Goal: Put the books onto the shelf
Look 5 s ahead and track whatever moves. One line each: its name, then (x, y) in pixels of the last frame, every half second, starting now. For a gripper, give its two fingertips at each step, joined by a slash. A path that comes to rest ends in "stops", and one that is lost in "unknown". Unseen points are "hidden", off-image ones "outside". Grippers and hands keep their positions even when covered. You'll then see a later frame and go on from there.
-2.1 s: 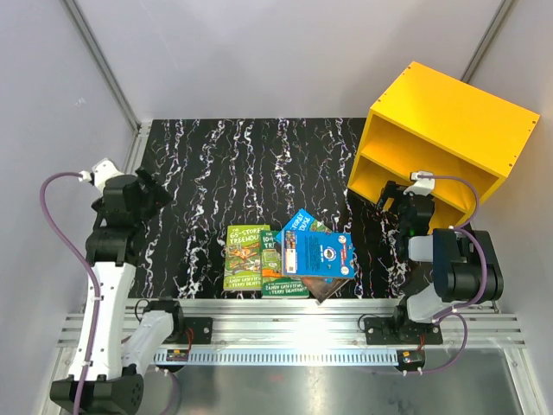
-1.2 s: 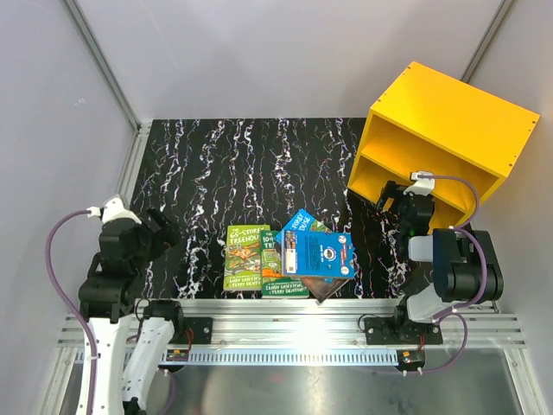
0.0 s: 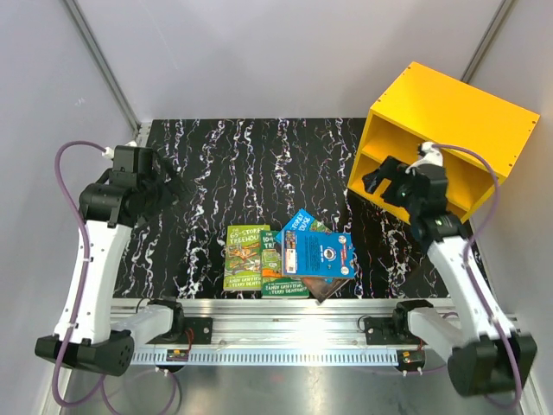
blue book with barcode cover: (317, 254) (317, 254) (317, 254) (321, 254) (324, 253) (326, 251) (329, 243) (333, 216) (351, 177) (374, 136) (396, 99)
robot's left gripper: (158, 211)/(188, 193) (245, 225)/(276, 221) (273, 254)/(303, 255) (285, 260)/(312, 262) (290, 258)/(317, 259) (299, 258)/(308, 258) (307, 250)/(315, 250) (312, 215)/(317, 215) (311, 196)/(315, 194) (321, 174)/(326, 173) (363, 112)/(367, 111)
robot's right gripper: (365, 178)/(390, 188) (348, 225)/(364, 243) (341, 256)/(356, 275) (340, 262)/(354, 280) (339, 269)/(350, 286) (340, 269)/(348, 281) (340, 263)/(352, 282) (342, 236)/(351, 257) (355, 205)/(359, 220) (375, 156)/(378, 167) (423, 127)/(426, 137)

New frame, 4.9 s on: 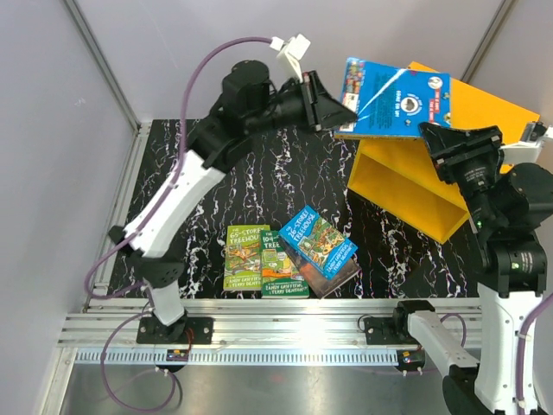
blue book with barcode cover: (395, 100) (405, 92) (407, 94) (403, 99) (402, 100) (401, 101) (402, 101) (402, 101) (402, 103) (412, 112) (419, 119)
robot's left gripper: (355, 117)/(359, 117) (385, 108)/(388, 105) (367, 89)/(370, 86) (370, 100)/(381, 87) (345, 112)/(363, 100) (324, 86)/(337, 77) (295, 140)/(299, 138) (266, 168)/(269, 167) (253, 176)/(255, 176) (249, 179)/(250, 179) (251, 181)/(253, 180)
robot's right gripper: (420, 124)/(424, 133) (407, 130)/(407, 130) (397, 128)/(397, 128) (400, 132)/(401, 134) (392, 132)/(396, 138) (384, 139)/(386, 142) (344, 113)/(344, 113) (322, 65)/(322, 65) (306, 84)/(306, 84) (339, 83)/(339, 83) (358, 73)/(359, 73)

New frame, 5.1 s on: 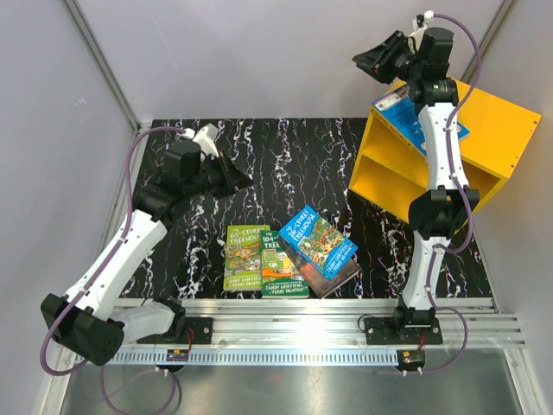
blue book with barcode cover: (420, 120) (420, 120) (420, 120) (421, 118) (425, 113) (429, 109) stops
blue 26-Storey Treehouse book: (318, 242) (318, 242) (318, 242) (318, 242) (318, 242) (318, 242) (318, 242) (318, 242) (318, 242) (318, 242) (315, 230)
robot's left gripper: (251, 181)/(252, 181) (248, 184)/(250, 183) (250, 184)/(250, 184) (250, 193)/(250, 193) (241, 200)/(241, 200) (238, 203)/(238, 203) (245, 211)/(264, 206) (280, 200)/(303, 200) (287, 208)/(308, 209) (297, 223)/(317, 226) (302, 224)/(307, 225)
robot's right gripper: (353, 60)/(357, 65) (327, 38)/(331, 51) (332, 102)/(332, 102) (369, 151)/(369, 151) (400, 154)/(400, 154) (402, 144)/(402, 144) (359, 186)/(382, 199) (345, 230)/(366, 246) (343, 241)/(365, 257) (338, 238)/(358, 253) (331, 242)/(350, 255)

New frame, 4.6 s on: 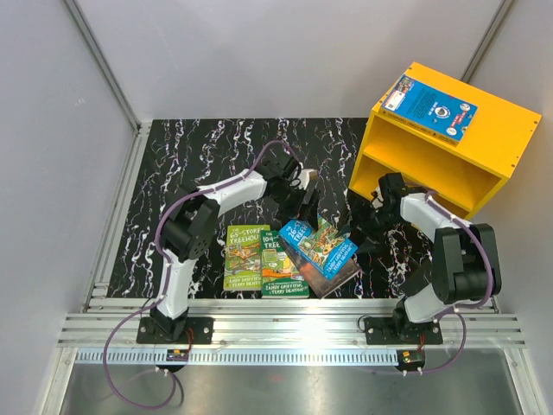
blue 26-Storey Treehouse book: (318, 242) (315, 225) (311, 208) (310, 192) (318, 177) (326, 163) (357, 127) (395, 85) (423, 75) (432, 85) (430, 100)
robot's left gripper: (298, 226)/(317, 229) (302, 223)/(307, 223) (291, 208)/(296, 208) (293, 174)/(297, 173) (291, 136)/(294, 134) (297, 146)/(299, 144) (301, 148)/(304, 146) (266, 153)/(286, 151) (243, 182)/(265, 179) (245, 182)/(268, 177) (245, 188)/(268, 184)
robot's right gripper: (337, 237)/(356, 252) (331, 243)/(349, 255) (329, 216)/(352, 229) (333, 193)/(355, 209) (343, 179)/(362, 195) (342, 166)/(352, 182) (347, 164)/(348, 167) (378, 112)/(382, 116) (448, 74)/(450, 81) (451, 84)/(453, 91) (444, 98)/(446, 107)

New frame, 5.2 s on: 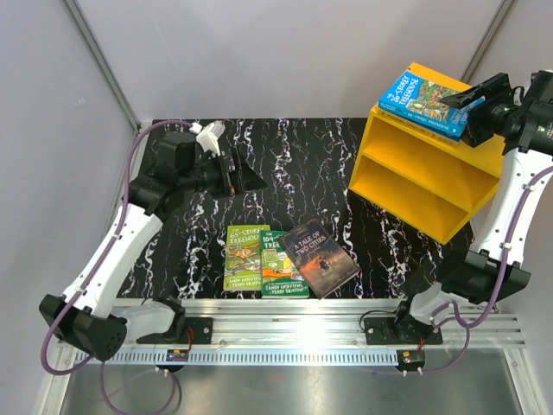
dark green 104-Storey Treehouse book: (283, 265) (283, 265) (283, 265) (283, 265) (283, 265) (283, 265) (283, 265) (283, 265) (264, 250) (238, 232) (232, 221)
lime green 65-Storey Treehouse book: (246, 258) (246, 258) (246, 258) (246, 258) (246, 258) (246, 258) (248, 257) (251, 255) (242, 254) (228, 253) (219, 252)
dark A Tale of Two Cities book: (320, 259) (320, 259) (320, 259) (320, 259) (320, 259) (320, 259) (320, 259) (320, 259) (304, 256) (284, 253) (271, 252)
robot's left gripper: (244, 188)/(266, 184) (245, 188)/(267, 184) (245, 188)/(267, 184) (245, 197)/(266, 191) (258, 235)/(281, 230) (251, 252)/(277, 247) (251, 259)/(277, 255) (261, 255)/(285, 250) (276, 253)/(278, 252) (232, 231)/(237, 230) (210, 211)/(215, 209)
robot's right gripper: (444, 101)/(452, 126) (466, 112)/(476, 141) (480, 115)/(490, 145) (473, 134)/(489, 164) (407, 200)/(420, 221) (367, 195)/(384, 216) (331, 235)/(354, 250) (325, 244)/(347, 258) (313, 244)/(332, 258) (278, 244)/(297, 257) (263, 237)/(287, 246)

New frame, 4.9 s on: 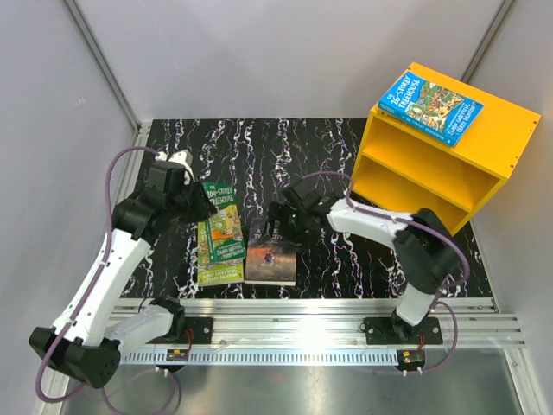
dark green 104-Storey Treehouse book: (223, 222) (289, 217) (356, 211) (395, 207) (391, 204) (388, 202) (392, 199) (399, 196) (398, 194) stops
robot's left gripper: (209, 210)/(215, 209) (255, 214)/(259, 213) (353, 208)/(357, 207) (374, 195)/(376, 192) (376, 181)/(379, 177) (358, 207)/(370, 189) (367, 208)/(376, 187) (372, 202)/(379, 178) (369, 206)/(377, 183) (343, 212)/(361, 193) (237, 218)/(262, 206)
robot's right gripper: (260, 243)/(283, 251) (317, 218)/(338, 232) (392, 199)/(406, 216) (425, 212)/(439, 229) (426, 213)/(441, 231) (417, 218)/(434, 235) (413, 221)/(430, 239) (410, 226)/(427, 243) (395, 225)/(414, 242) (363, 233)/(385, 247) (287, 231)/(313, 242)

